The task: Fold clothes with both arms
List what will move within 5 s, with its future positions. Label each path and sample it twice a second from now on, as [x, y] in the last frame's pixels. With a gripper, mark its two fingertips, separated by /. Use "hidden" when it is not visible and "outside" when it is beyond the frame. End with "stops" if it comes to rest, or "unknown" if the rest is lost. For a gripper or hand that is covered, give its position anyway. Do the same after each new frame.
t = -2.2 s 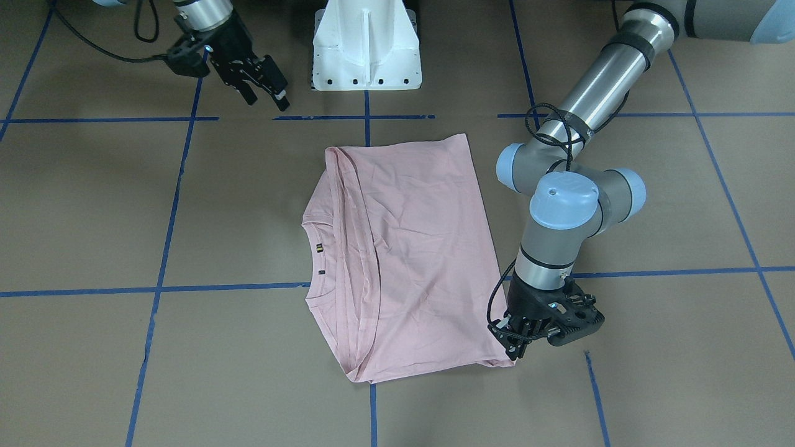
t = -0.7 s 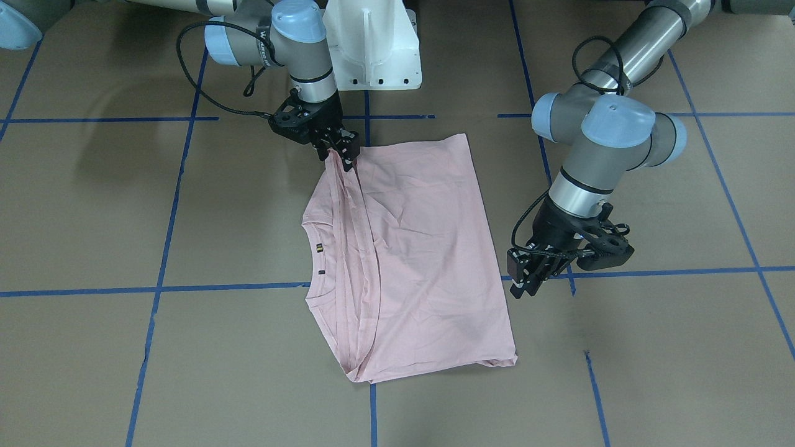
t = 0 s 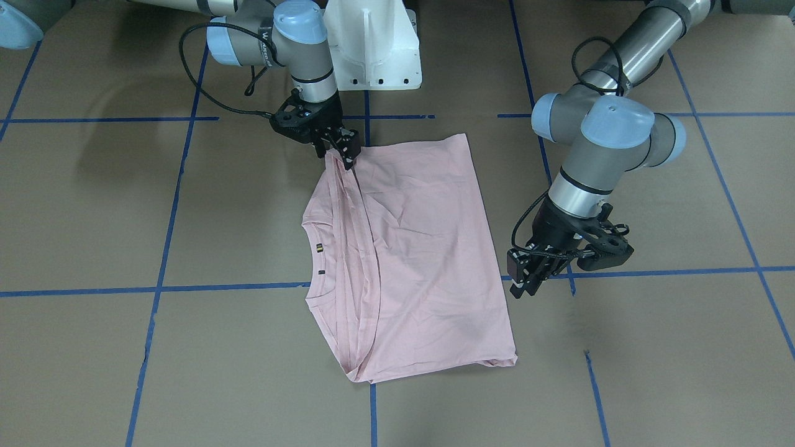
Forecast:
pink t-shirt: [405, 258] [405, 258] [405, 258] [403, 255] [394, 240] [388, 229] [386, 226] [386, 226] [386, 226] [384, 221] [374, 200]
robot's left gripper: [528, 296]/[515, 298] [528, 296]/[515, 298] [530, 296]/[516, 299] [528, 287]/[515, 290] [500, 210]/[488, 214] [458, 137]/[443, 144] [456, 114]/[438, 124] [453, 109]/[437, 119] [452, 114]/[439, 122] [445, 120]/[444, 121] [439, 111]/[439, 111]
robot's right gripper: [350, 169]/[324, 158] [348, 171]/[325, 161] [341, 167]/[337, 166] [339, 163]/[338, 163] [331, 144]/[330, 143] [327, 128]/[326, 127] [326, 126]/[325, 126] [325, 126]/[324, 126] [325, 126]/[324, 126] [324, 125]/[323, 125] [321, 121]/[320, 121]

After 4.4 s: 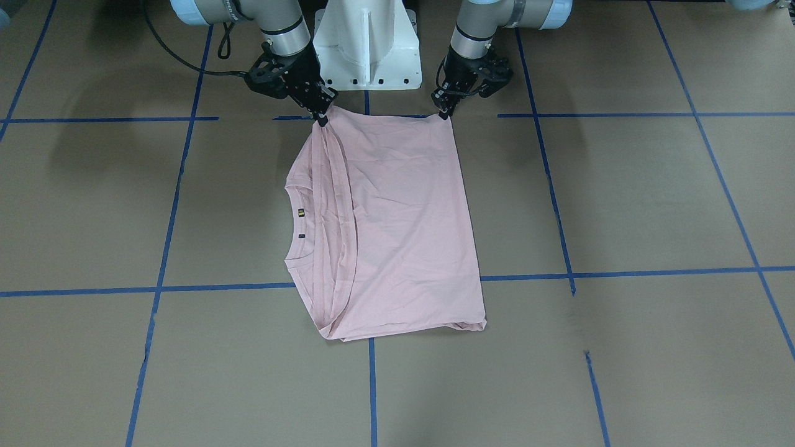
pink t-shirt: [386, 226] [376, 205] [366, 184] [361, 190] [361, 221] [361, 227] [362, 230] [362, 235] [362, 240] stops
robot's left gripper: [449, 117]/[440, 123] [441, 116]/[441, 116] [438, 82]/[438, 82] [435, 88]/[435, 88] [448, 181]/[448, 181] [455, 203]/[455, 203] [467, 255]/[465, 256] [526, 324]/[504, 330] [608, 315]/[583, 316] outside/[784, 270] outside
robot's right gripper: [324, 126]/[323, 125] [321, 125]/[320, 124] [308, 93]/[307, 92] [295, 101]/[294, 101] [301, 181]/[301, 180] [303, 211]/[302, 210] [306, 261]/[305, 260] [264, 350]/[237, 338] [147, 377]/[99, 365] outside outside

